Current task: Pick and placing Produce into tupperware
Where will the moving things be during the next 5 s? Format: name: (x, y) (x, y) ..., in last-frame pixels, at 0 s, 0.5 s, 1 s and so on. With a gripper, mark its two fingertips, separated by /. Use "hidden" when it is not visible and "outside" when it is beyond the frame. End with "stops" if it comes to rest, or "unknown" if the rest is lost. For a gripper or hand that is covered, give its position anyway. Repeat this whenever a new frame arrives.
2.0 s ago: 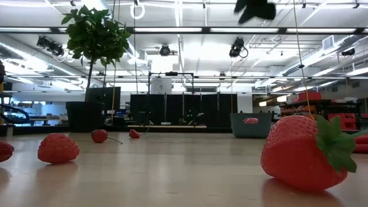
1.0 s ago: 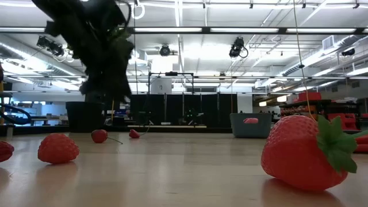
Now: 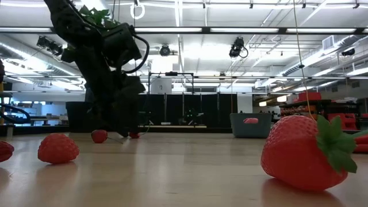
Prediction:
small red cherry with stem: (135, 134) (134, 134) (184, 105) (234, 77) hidden hidden hidden hidden hidden hidden hidden
robot's left gripper: (126, 140)/(136, 138) (130, 138)/(132, 138) (187, 67)/(187, 67) (238, 55)/(238, 55) (238, 112)/(239, 112) (239, 109)/(243, 107) (232, 93)/(239, 86) (154, 58)/(156, 51) (88, 100)/(77, 92) (111, 121)/(106, 123) (110, 122)/(104, 122)

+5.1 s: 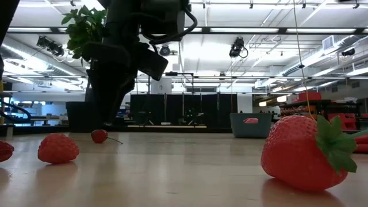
robot's left gripper: (111, 122)/(106, 122) (119, 122)/(118, 122) (123, 122)/(123, 122) (123, 122)/(123, 122) (123, 122)/(123, 122) (123, 122)/(124, 122) stops

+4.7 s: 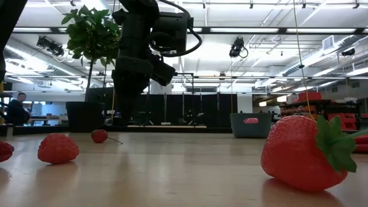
round red cherry with stem: (100, 136) (100, 136) (100, 136) (100, 136) (100, 136) (100, 136) (100, 136) (100, 136) (100, 136) (100, 136) (118, 124)
robot's left gripper: (125, 122)/(126, 123) (125, 122)/(126, 123) (125, 122)/(126, 123) (125, 122)/(127, 123) (125, 123)/(128, 123) (130, 123)/(133, 123) (106, 120)/(108, 118) (116, 127)/(114, 127) (108, 127)/(105, 130) (102, 139)/(98, 145) (106, 139)/(105, 140)
robot's right gripper: outside outside outside outside (250, 68)/(253, 69) (248, 103)/(253, 105) (239, 88)/(246, 94) (240, 42)/(244, 52) (242, 38)/(245, 50) (243, 39)/(246, 51) (241, 43)/(246, 53)

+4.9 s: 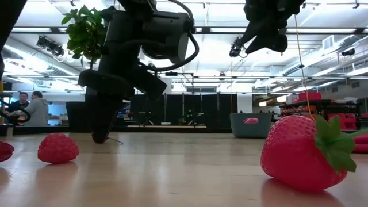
round red cherry with stem: (100, 136) (192, 76) (239, 79) (253, 103) hidden hidden hidden hidden hidden hidden hidden
robot's left gripper: (102, 141)/(101, 143) (207, 78)/(208, 77) (245, 88)/(246, 86) (244, 106)/(252, 103) (230, 108)/(240, 101) (153, 73)/(153, 65) (64, 45)/(58, 35) (18, 58)/(22, 53) (14, 76)/(16, 73) (20, 78)/(19, 74) (21, 78)/(18, 74)
robot's right gripper: (241, 42)/(246, 53) (296, 15)/(302, 34) (324, 5)/(330, 26) (323, 5)/(328, 27) (303, 13)/(309, 31) (300, 18)/(306, 35) (297, 19)/(303, 35) outside/(312, 27) outside outside outside

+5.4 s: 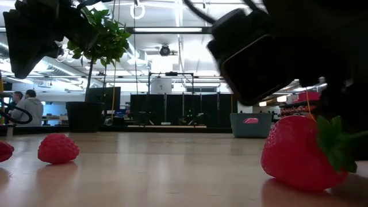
large strawberry with green leaves: (307, 153) (293, 152) (279, 142) (266, 130) (254, 119) (252, 113) (249, 107) hidden hidden hidden hidden
robot's left gripper: (20, 78)/(18, 74) (22, 78)/(19, 74) (22, 78)/(20, 74) (24, 78)/(22, 74) (25, 78)/(24, 74) (46, 76)/(48, 70) (66, 70)/(69, 62) (67, 70)/(70, 61) (67, 70)/(69, 62) (25, 77)/(17, 60) (2, 99)/outside
robot's right gripper: outside (363, 136)/outside (359, 146)/outside (352, 168)/(353, 170) (257, 98)/(257, 98) (251, 75)/(251, 75) (253, 102)/(253, 102) (255, 117)/(258, 118) (246, 80)/(251, 85) (259, 31)/(262, 38) (263, 25)/(265, 32)

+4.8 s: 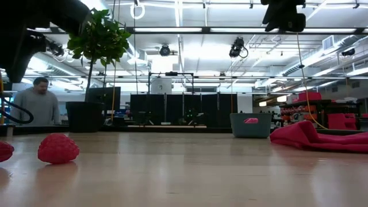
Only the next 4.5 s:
pinkish red berry: hidden hidden hidden hidden hidden (1, 138) (70, 126) (173, 76) (237, 74) (252, 99)
robot's left gripper: (17, 82)/(9, 70) outside (0, 129)/outside outside outside outside (49, 143)/(50, 142) (197, 72)/(200, 69) (244, 67)/(247, 65) (252, 106)/(256, 103)
robot's right gripper: (263, 24)/(266, 31) (261, 31)/(263, 37) (260, 31)/(264, 38) (262, 27)/(266, 34) (264, 26)/(267, 33) (264, 26)/(267, 33) (264, 26)/(267, 33) (310, 21)/(314, 29) (310, 18)/(314, 25) (310, 18)/(313, 26)

